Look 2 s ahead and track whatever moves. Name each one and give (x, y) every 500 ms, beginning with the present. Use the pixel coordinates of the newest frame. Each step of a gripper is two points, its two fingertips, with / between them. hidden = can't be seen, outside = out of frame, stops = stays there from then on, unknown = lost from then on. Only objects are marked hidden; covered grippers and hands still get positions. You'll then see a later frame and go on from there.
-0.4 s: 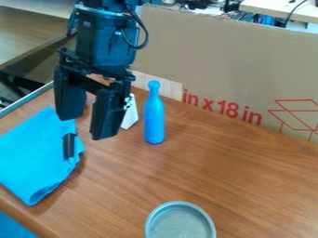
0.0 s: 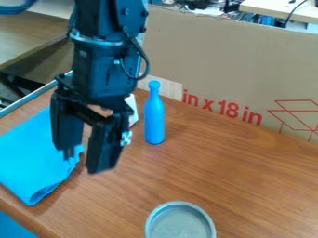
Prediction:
blue-labelled tin can: (180, 233) (180, 233) (188, 224) (208, 202) (228, 181)
black robot gripper: (68, 148)/(99, 171) (68, 191)/(98, 232) outside outside (185, 187)/(223, 211)

